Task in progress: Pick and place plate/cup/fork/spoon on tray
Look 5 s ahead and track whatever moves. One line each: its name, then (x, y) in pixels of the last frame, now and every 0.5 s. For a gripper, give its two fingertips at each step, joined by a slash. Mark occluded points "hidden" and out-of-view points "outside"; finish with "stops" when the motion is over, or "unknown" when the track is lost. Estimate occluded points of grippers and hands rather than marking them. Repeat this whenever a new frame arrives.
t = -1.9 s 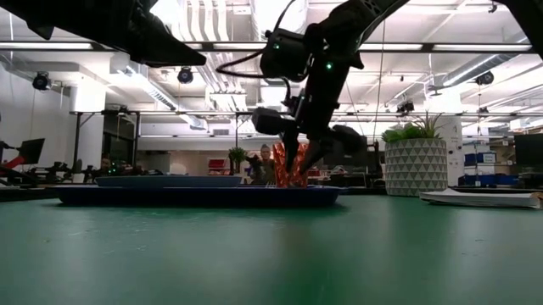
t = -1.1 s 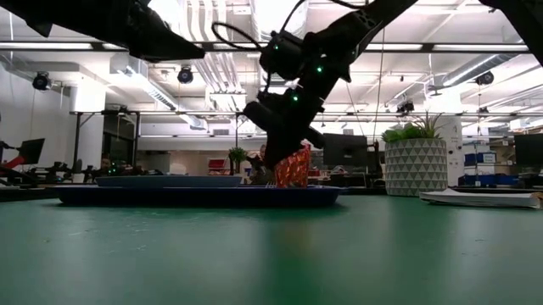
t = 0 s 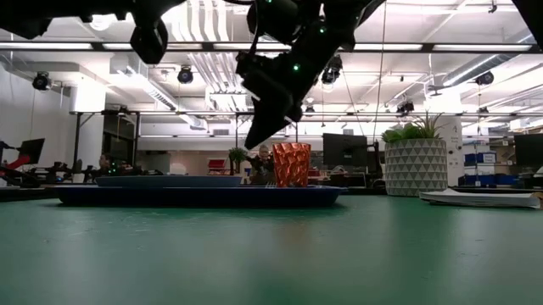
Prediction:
robot's right gripper: (248, 147)/(248, 147) (240, 191)/(240, 191) (242, 195)/(242, 195) (248, 198)/(248, 198) (255, 196)/(255, 196) (274, 173)/(274, 173) (279, 133)/(279, 133) (262, 136)/(262, 136) (269, 177)/(269, 177) (274, 180)/(274, 180) (270, 185)/(270, 185)

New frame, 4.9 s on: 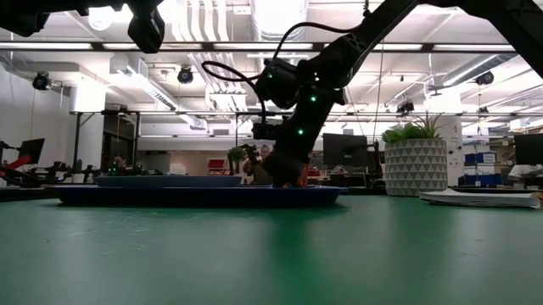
robot's left gripper: outside outside outside outside outside (147, 37)/(145, 33) (137, 51)/(136, 48) (132, 57)/(131, 54) (133, 61)/(132, 59) (136, 74)/(135, 72) (138, 90)/(137, 89)
robot's right gripper: (275, 185)/(275, 185) (272, 182)/(272, 182) (275, 192)/(275, 192) (271, 183)/(271, 183) (274, 133)/(274, 133) (354, 96)/(354, 96) (396, 75)/(396, 75) (419, 79)/(419, 79) (419, 92)/(419, 92) stops

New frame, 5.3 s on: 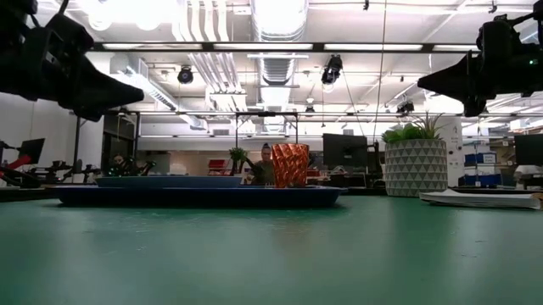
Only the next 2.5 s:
robot's left gripper: (138, 101)/(137, 99) (138, 116)/(137, 115) (137, 131)/(135, 130) (134, 146)/(133, 146) (130, 162)/(129, 162) (127, 173)/(125, 174)

